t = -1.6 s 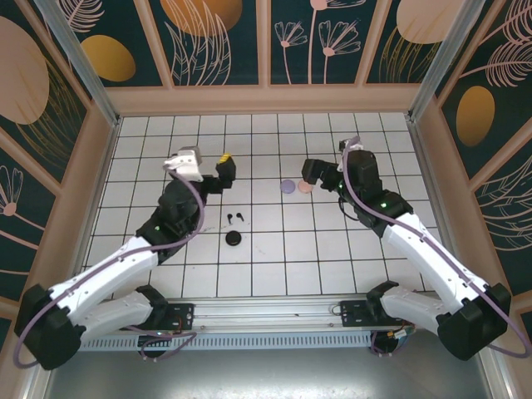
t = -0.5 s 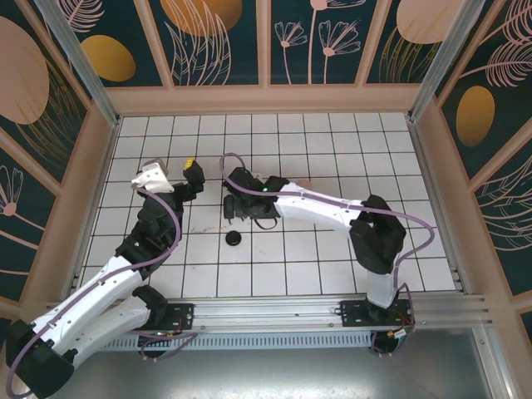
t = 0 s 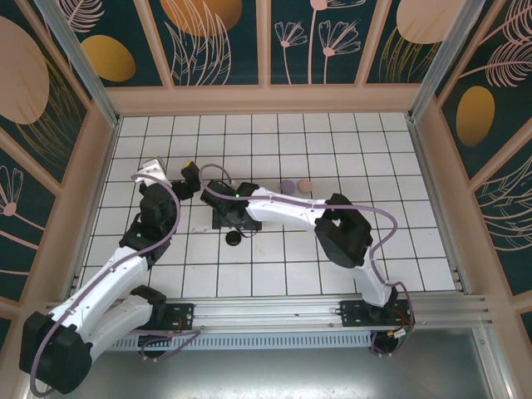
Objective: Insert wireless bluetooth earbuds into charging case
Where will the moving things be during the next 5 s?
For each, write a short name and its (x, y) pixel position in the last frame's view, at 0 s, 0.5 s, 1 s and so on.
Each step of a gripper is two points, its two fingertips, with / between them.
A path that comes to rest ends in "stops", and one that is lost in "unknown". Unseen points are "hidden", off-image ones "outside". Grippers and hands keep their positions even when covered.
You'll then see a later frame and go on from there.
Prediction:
black round charging case: (234, 239) (234, 239) (234, 239) (234, 239) (233, 239) hidden hidden hidden (269, 165) (260, 165) (252, 165)
robot's left gripper: (159, 173)/(187, 161) (162, 172)/(188, 161) (163, 172)/(186, 160) (163, 171)/(186, 159) (163, 171)/(186, 159) (164, 170)/(186, 158) (156, 175)/(177, 160) (177, 176)/(197, 168) (217, 178)/(232, 182) (230, 177)/(241, 183) (239, 166)/(247, 170)
robot's right gripper: (220, 221)/(248, 220) (220, 231)/(246, 228) (221, 234)/(245, 231) (221, 235)/(242, 232) (222, 236)/(241, 233) (221, 238)/(238, 236) (230, 235)/(243, 234) (259, 186)/(272, 189) (266, 159)/(278, 165) (255, 152)/(264, 161) (242, 156)/(251, 165)

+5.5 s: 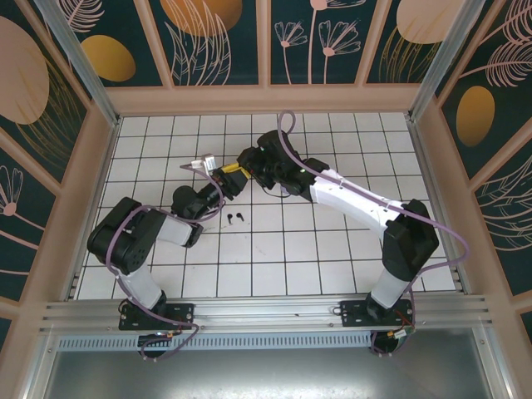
black round charging case: (248, 166) (248, 167) (248, 167) (250, 166) (258, 167) (266, 175) stops
robot's left gripper: (243, 163)/(249, 166) (247, 163)/(250, 165) (247, 163)/(249, 164) (248, 165)/(250, 165) (259, 163)/(261, 165) (266, 174)/(267, 177) stops
robot's right gripper: (239, 158)/(249, 167) (240, 157)/(249, 166) (240, 156)/(249, 165) (245, 142)/(266, 160) (284, 156)/(307, 157) (272, 176)/(289, 167) (269, 178)/(284, 170) (280, 170)/(294, 165) (280, 175)/(290, 169) (273, 179)/(281, 174) (269, 175)/(275, 171)

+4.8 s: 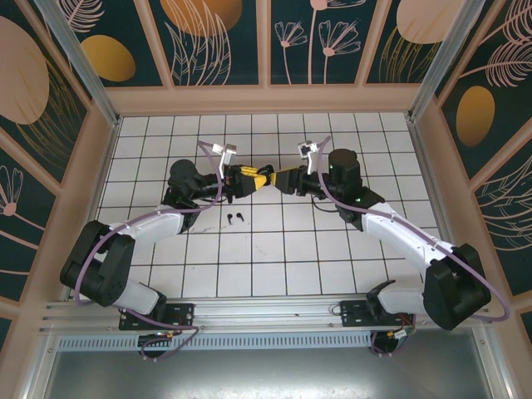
black round charging case: (265, 175) (265, 173) (267, 166) (273, 162) (277, 165) (273, 169) (265, 172) (265, 174) (262, 173) (253, 169) (232, 154)
robot's left gripper: (266, 175)/(266, 178) (265, 173)/(266, 175) (264, 168)/(268, 175) (258, 160)/(268, 172) (262, 161)/(269, 176) (263, 165)/(269, 180) (264, 171)/(268, 181) (265, 175)/(266, 180) (265, 175)/(266, 179) (256, 174)/(258, 177) (234, 154)/(237, 157)
robot's right gripper: (270, 175)/(278, 171) (269, 171)/(271, 170) (271, 168)/(271, 168) (283, 157)/(283, 157) (285, 159)/(285, 159) (277, 165)/(277, 165) (269, 167)/(270, 167) (270, 168)/(270, 168) (270, 168)/(271, 166) (277, 164)/(290, 154) (259, 199)/(271, 195)

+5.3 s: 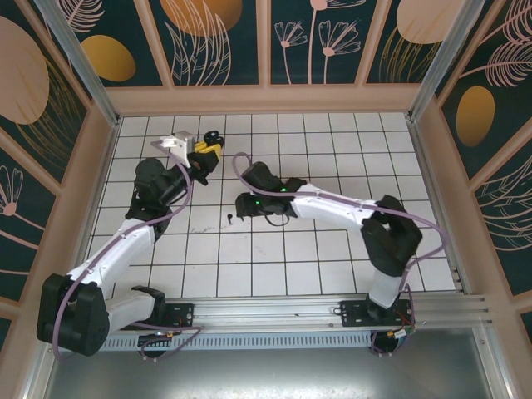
black round charging case: (214, 140) (180, 133) (175, 133) (171, 132) (170, 132) (170, 132) (172, 130) (181, 132) (201, 141) (222, 152) (246, 167)
robot's left gripper: (213, 142)/(217, 144) (180, 134)/(185, 134) (173, 134)/(178, 134) (170, 133)/(175, 133) (171, 134)/(175, 133) (171, 133)/(175, 133) (172, 134)/(177, 134) (176, 128)/(181, 128) (184, 134)/(188, 135) (223, 155)/(228, 159) (248, 171)/(251, 176)
robot's right gripper: (239, 205)/(250, 203) (223, 206)/(232, 205) (223, 211)/(231, 210) (223, 213)/(230, 212) (223, 214)/(230, 212) (223, 214)/(229, 213) (224, 214)/(227, 213) (220, 195)/(223, 194) (254, 163)/(258, 163) (273, 131)/(276, 131) (271, 143)/(274, 141)

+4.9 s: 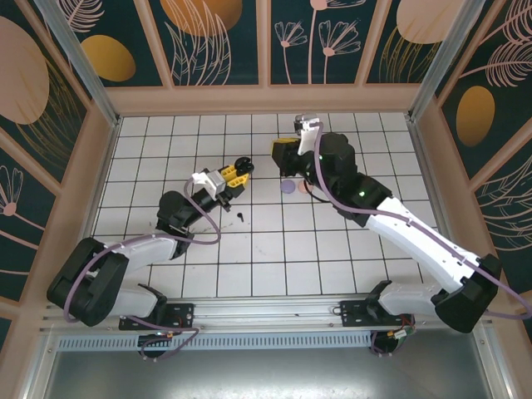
black round charging case: (244, 166) (254, 170) (255, 170) (255, 170) (256, 170) (257, 171) (257, 172) (258, 173) (258, 169) stops
robot's left gripper: (244, 168)/(247, 173) (255, 172)/(259, 178) (257, 174)/(260, 179) (257, 172)/(260, 177) (258, 173)/(261, 179) (259, 175)/(261, 180) (259, 174)/(262, 180) (260, 175)/(262, 180) (259, 172)/(262, 177) (258, 169)/(261, 174) (255, 166)/(259, 171)
robot's right gripper: (273, 140)/(276, 139) (257, 159)/(260, 157) (253, 162)/(256, 160) (253, 164)/(256, 162) (255, 161)/(257, 160) (255, 164)/(257, 163) (257, 165)/(259, 164) (256, 168)/(258, 166) (252, 170)/(262, 163) (252, 154)/(273, 142) (261, 152)/(268, 149)

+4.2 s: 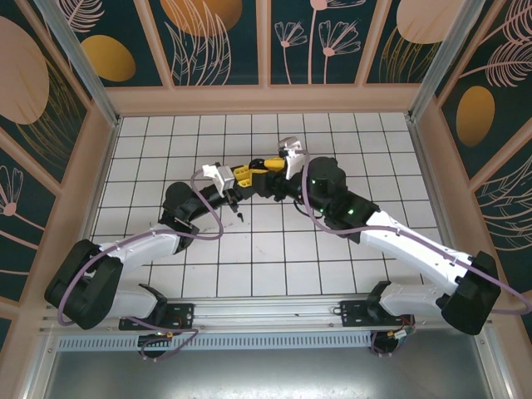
black round charging case: (258, 167) (257, 167) (256, 166) (255, 165) (259, 170) (263, 175) (266, 178) (268, 181) stops
robot's left gripper: (258, 171)/(261, 176) (257, 169)/(260, 174) (254, 165)/(258, 171) (256, 168)/(259, 173) (258, 172)/(261, 177) (260, 176)/(263, 182) (268, 182)/(269, 188) stops
robot's right gripper: (250, 169)/(265, 160) (253, 151)/(272, 140) (263, 155)/(264, 154) (254, 160)/(255, 160) (255, 165)/(256, 165) (262, 164)/(274, 157) (263, 173)/(273, 164) (262, 179)/(270, 171) stops

